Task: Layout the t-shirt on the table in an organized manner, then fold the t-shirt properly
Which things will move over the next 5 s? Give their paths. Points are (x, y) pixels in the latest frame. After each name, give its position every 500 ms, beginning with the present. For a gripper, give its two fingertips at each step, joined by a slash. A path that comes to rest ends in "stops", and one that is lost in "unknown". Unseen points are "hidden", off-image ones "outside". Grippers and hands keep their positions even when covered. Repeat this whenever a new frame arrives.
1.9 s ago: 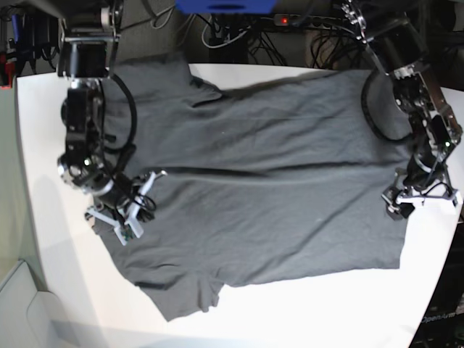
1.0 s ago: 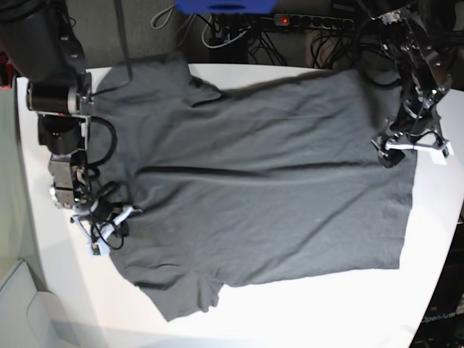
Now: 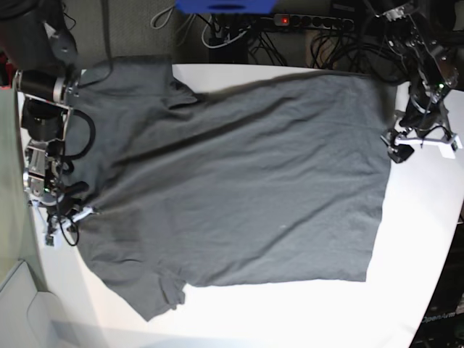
dark grey t-shirt: (220, 183) (220, 183) (220, 183) (220, 183) (220, 183) (220, 183) (220, 183) (220, 183) (223, 181) (232, 175) (236, 172)
robot's left gripper: (419, 138)/(396, 159) (422, 139)/(397, 160) (413, 113)/(388, 134) (392, 88)/(366, 103) (388, 79)/(351, 92) (424, 80)/(394, 100) (410, 84)/(381, 103) (399, 86)/(367, 102) (388, 86)/(373, 94) (389, 86)/(374, 94) (388, 88)/(386, 89)
robot's right gripper: (80, 231)/(79, 231) (94, 241)/(93, 241) (91, 211)/(87, 212) (82, 168)/(66, 173) (87, 142)/(71, 147) (85, 136)/(69, 141) (85, 130)/(70, 135) (86, 130)/(70, 135) stops

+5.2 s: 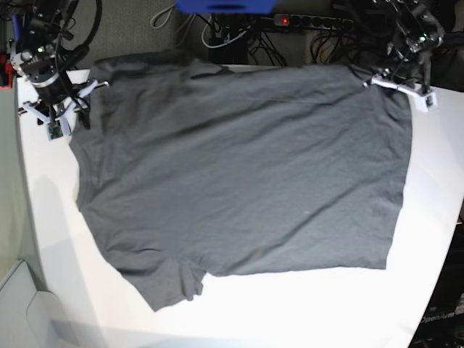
dark grey t-shirt: (236, 172) (236, 172) (236, 172) (236, 172) (236, 173) (236, 173) (234, 181) (232, 193) (231, 203) (231, 206) (231, 208)
robot's left gripper: (383, 94)/(381, 95) (374, 105)/(372, 105) (374, 104)/(372, 105) (374, 99)/(373, 99) (375, 96)/(373, 97) (383, 110)/(381, 111) (397, 123)/(395, 124) (402, 152)/(400, 152) (403, 167)/(401, 168) (408, 195)/(406, 196) (406, 199)/(404, 200)
robot's right gripper: (89, 128)/(73, 133) (103, 102)/(76, 109) (111, 91)/(84, 98) (113, 88)/(87, 95) (112, 87)/(96, 90) (96, 105)/(95, 106) (111, 143)/(109, 143) (105, 178)/(103, 178) (97, 204)/(96, 205) (100, 208)/(99, 208) (103, 210)/(101, 210)

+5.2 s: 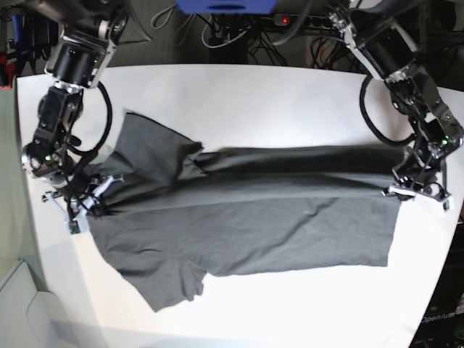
robot's left gripper: (401, 197)/(400, 198) (418, 196)/(393, 210) (427, 183)/(399, 196) (436, 154)/(410, 170) (439, 158)/(413, 173) (439, 158)/(413, 173) (445, 160)/(418, 175) (457, 153)/(432, 170) (452, 167)/(425, 183) (433, 173)/(398, 189) (402, 194)/(370, 206)
robot's right gripper: (105, 212)/(104, 213) (109, 213)/(105, 213) (110, 190)/(81, 197) (136, 138)/(108, 145) (143, 130)/(116, 136) (138, 133)/(136, 134) (122, 216)/(120, 216) (120, 218)/(118, 218) (124, 195)/(100, 200) (114, 204)/(89, 210) (123, 205)/(111, 207)

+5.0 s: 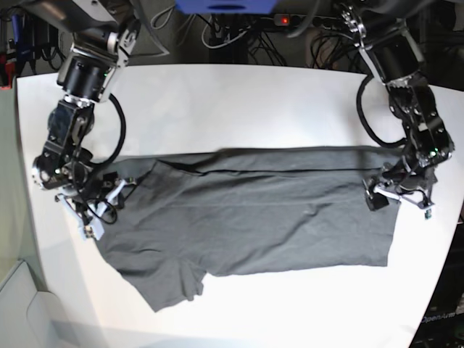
dark grey t-shirt: (231, 213) (231, 213) (230, 209) (228, 191) (233, 171) (236, 159) stops
robot's left gripper: (402, 194)/(370, 206) (384, 193)/(384, 193) (388, 170)/(387, 171) (392, 141)/(391, 141) (399, 109)/(399, 109) (416, 125)/(416, 125) (448, 151)/(413, 161) (454, 179)/(416, 192) (450, 181)/(414, 195) (438, 192)/(406, 209) (438, 201)/(408, 219)
robot's right gripper: (123, 205)/(111, 207) (120, 196)/(118, 196) (115, 172)/(113, 172) (114, 139)/(112, 140) (109, 112)/(107, 113) (109, 137)/(107, 137) (103, 211)/(92, 214) (128, 229)/(112, 231) (130, 220)/(114, 222) (122, 214)/(121, 214) (115, 200)/(114, 201)

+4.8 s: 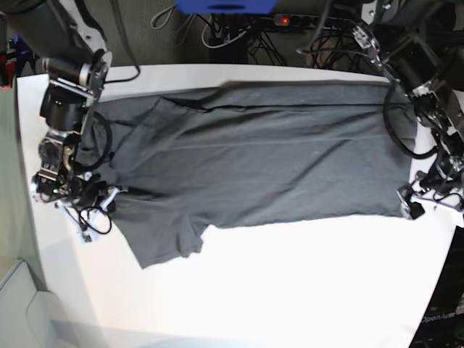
dark grey t-shirt: (236, 159) (236, 158) (237, 158) (237, 157) (237, 154) (236, 152) (236, 144) (234, 134) (233, 124) stops
robot's left gripper: (438, 197)/(407, 215) (429, 202)/(396, 217) (418, 198)/(387, 213) (395, 204)/(389, 206) (385, 197)/(383, 197) (385, 198)/(383, 198) (401, 172)/(399, 172) (416, 158)/(414, 158) (412, 134)/(411, 134) (409, 122)/(407, 122) (409, 118)/(394, 118)
robot's right gripper: (115, 208)/(114, 208) (115, 194)/(114, 195) (113, 193)/(112, 193) (113, 192)/(112, 192) (109, 206)/(108, 206) (103, 203)/(102, 203) (91, 185)/(90, 185) (81, 159)/(80, 160) (76, 133)/(75, 133) (87, 110)/(85, 110) (85, 108)/(83, 109)

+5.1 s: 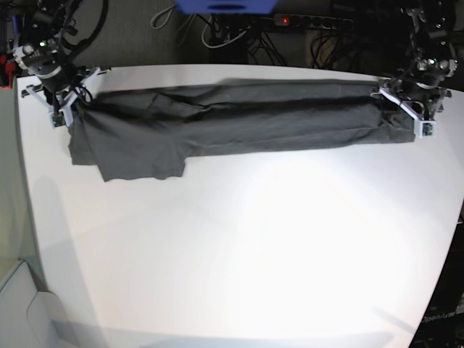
robot's left gripper: (409, 118)/(386, 117) (410, 113)/(380, 112) (410, 110)/(381, 109) (410, 110)/(380, 109) (410, 111)/(380, 110) (410, 111)/(380, 110) (412, 111)/(378, 110) (423, 113)/(383, 111) (423, 123)/(384, 123) (418, 116)/(380, 119) (398, 117)/(393, 117)
robot's right gripper: (85, 107)/(80, 108) (49, 129)/(36, 130) (122, 178)/(100, 186) (122, 170)/(103, 176) (116, 173)/(115, 173) (82, 152)/(81, 152) (94, 126)/(93, 126) (100, 130)/(81, 134) (101, 129)/(82, 134) (101, 131)/(82, 136) (100, 134)/(81, 139)

